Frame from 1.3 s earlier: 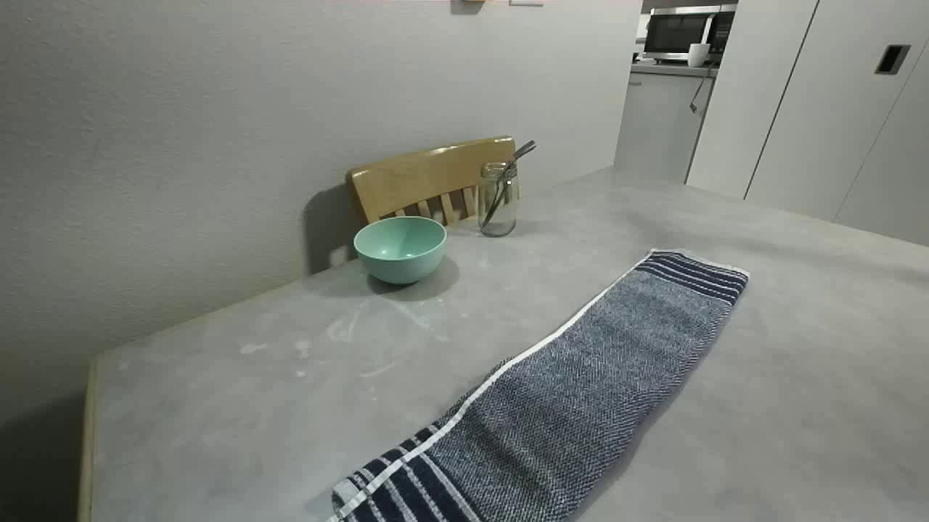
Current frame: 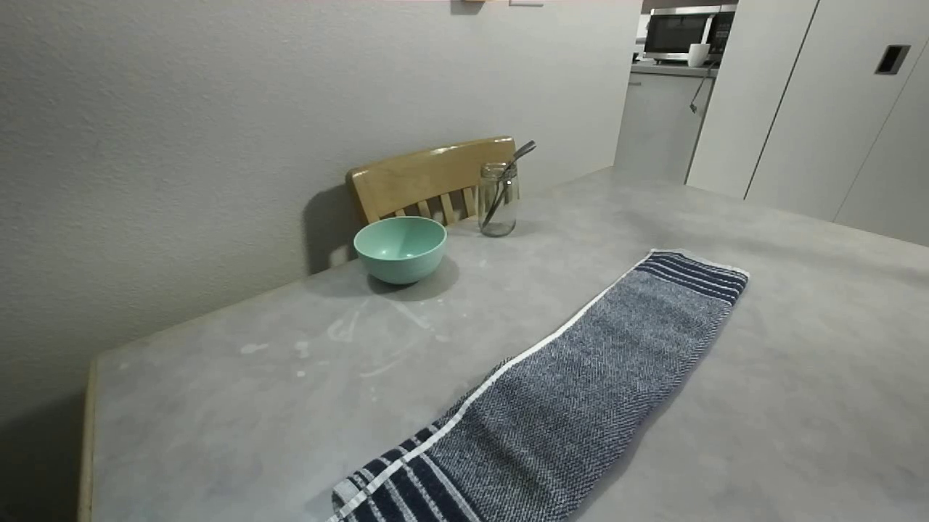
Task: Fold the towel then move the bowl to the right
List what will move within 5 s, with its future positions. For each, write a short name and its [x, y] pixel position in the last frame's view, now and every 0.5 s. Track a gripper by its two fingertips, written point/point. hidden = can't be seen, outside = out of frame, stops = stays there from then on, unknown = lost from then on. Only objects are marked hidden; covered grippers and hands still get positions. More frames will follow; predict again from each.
gripper: outside outside outside outside outside outside outside [911, 153]/[842, 181] [884, 183]/[817, 206] [884, 181]/[816, 205] [859, 174]/[788, 196]

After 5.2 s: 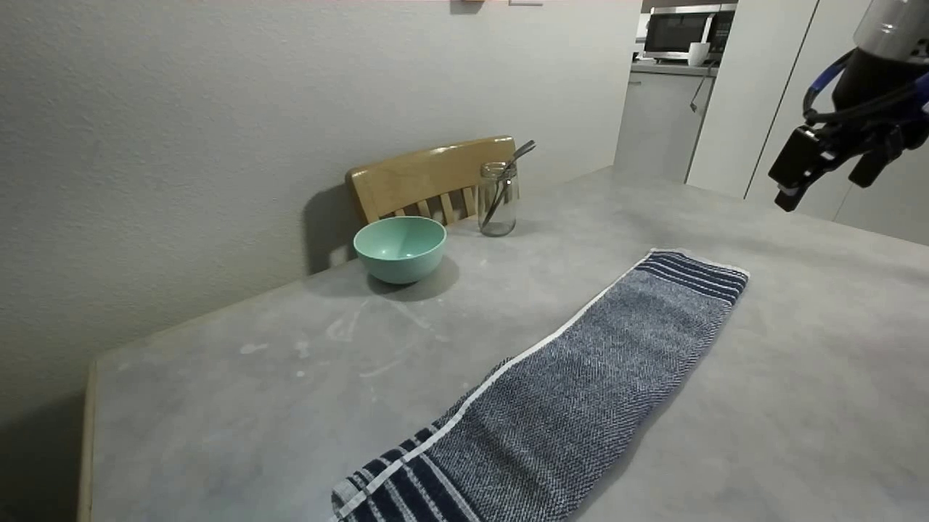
gripper: [849, 182]/[784, 205] [839, 184]/[778, 206] [814, 187]/[764, 201] [775, 246]/[739, 260] [770, 242]/[734, 255] [769, 237]/[745, 249] [770, 243]/[752, 256] [753, 240]/[749, 254] [732, 253]/[727, 262] [717, 248]/[696, 251] [714, 260]/[685, 260]

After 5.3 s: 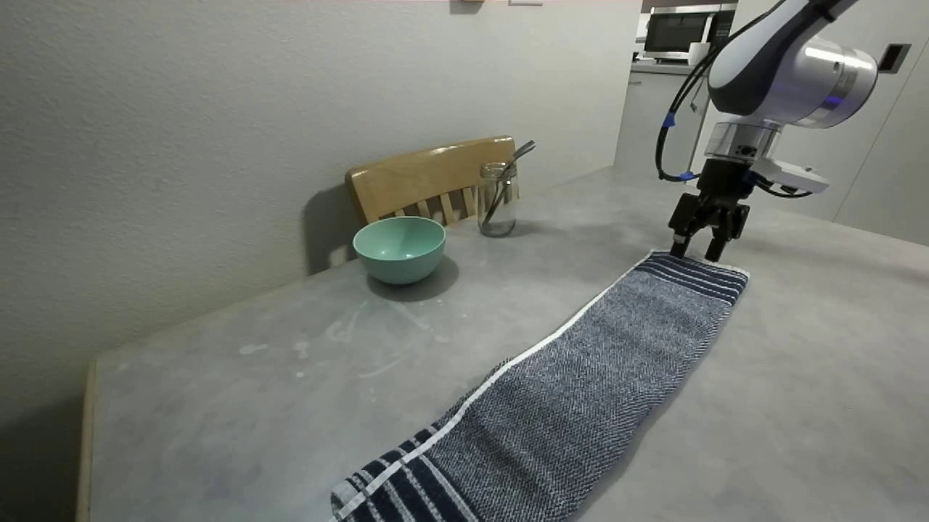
blue striped towel: [575, 389] [575, 389] [576, 388] [584, 384] [621, 359] [634, 344] [623, 345] [609, 350] [592, 360] [580, 372] [574, 378]
gripper: [710, 260]/[679, 259] [699, 261]/[673, 259] [693, 267]/[685, 268] [701, 265]/[699, 266] [746, 233]/[744, 234] [729, 204]/[727, 205] [659, 198]/[657, 199] [617, 220]/[615, 221] [575, 240]/[573, 242] [557, 267]/[555, 270] [559, 280]/[558, 283]

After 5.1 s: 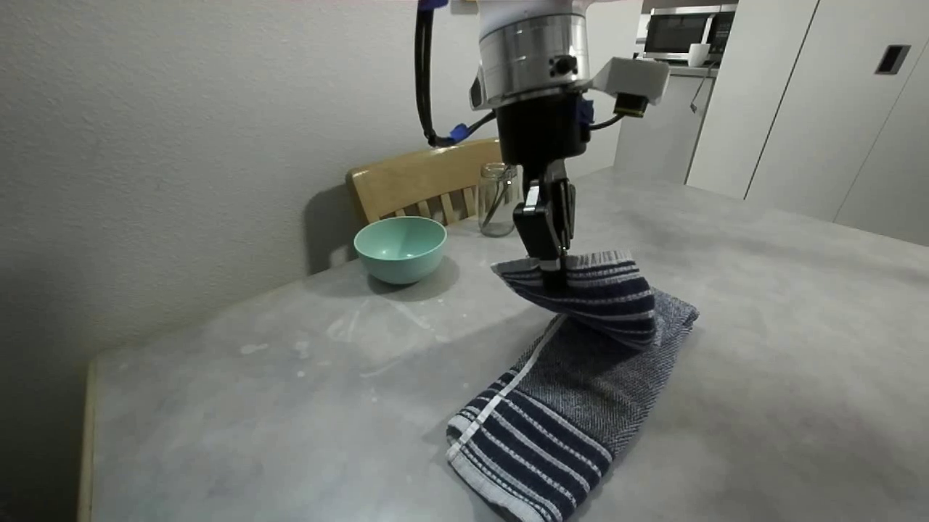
gripper: [556, 286]/[554, 288] [546, 309]/[539, 325] [532, 294]/[514, 327] [517, 224]/[486, 245] [520, 217]/[489, 236] [510, 202]/[475, 217] [488, 206]/[441, 210] [484, 217]/[436, 223] [478, 229]/[432, 245] [470, 221]/[424, 238] [478, 224]/[427, 235]

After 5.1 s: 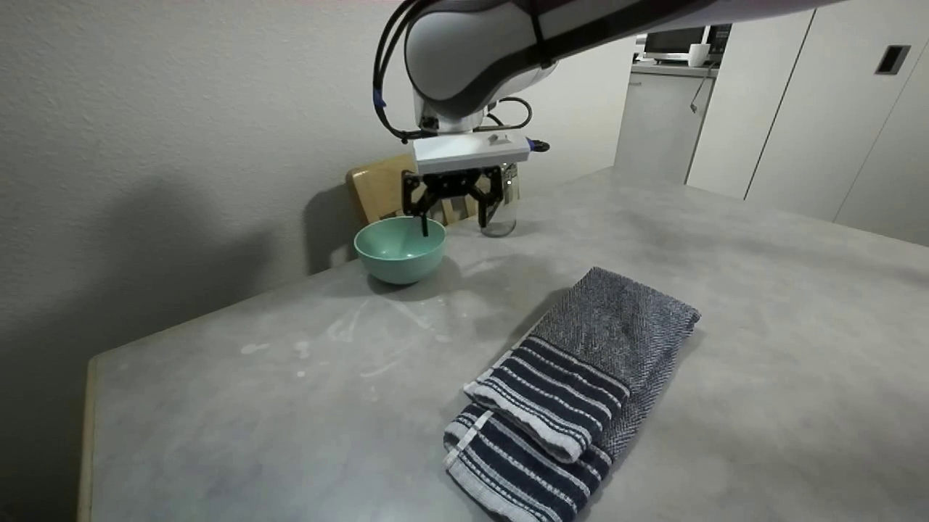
mint green bowl: [401, 249] [401, 249] [401, 249] [404, 249] [398, 246] [394, 192] [423, 142] [454, 95] [464, 91] [474, 87] [490, 84]
gripper: [479, 224]/[427, 232] [481, 236]/[431, 239] [469, 249]/[431, 248] [456, 251]/[446, 251] [446, 243]/[443, 243] [441, 185]/[439, 185] [472, 115]/[469, 115] [496, 96]/[494, 96] [497, 97]/[494, 97] [498, 95]/[496, 95] [556, 70]/[553, 70]

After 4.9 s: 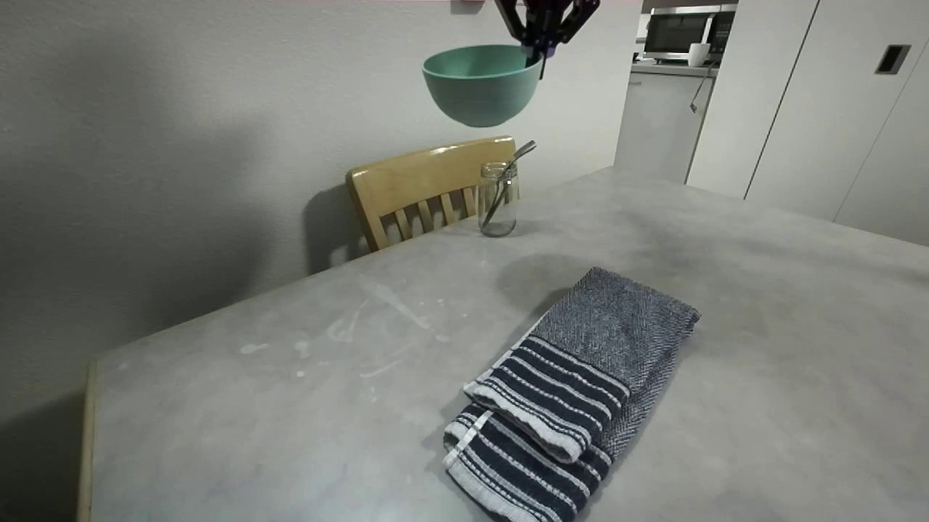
mint green bowl: [482, 84] [511, 84] [541, 93] [633, 88] [698, 110] [681, 148] [661, 171] [644, 187] [643, 196] stops
gripper: [534, 77]/[531, 77] [570, 72]/[567, 72] [594, 83]/[591, 83] [685, 81]/[681, 81] [747, 109]/[744, 109] [719, 158]/[716, 157] [689, 183]/[687, 182] [674, 198]/[672, 197] [674, 208]/[665, 203] [675, 175]/[646, 160] [690, 93]/[632, 83]

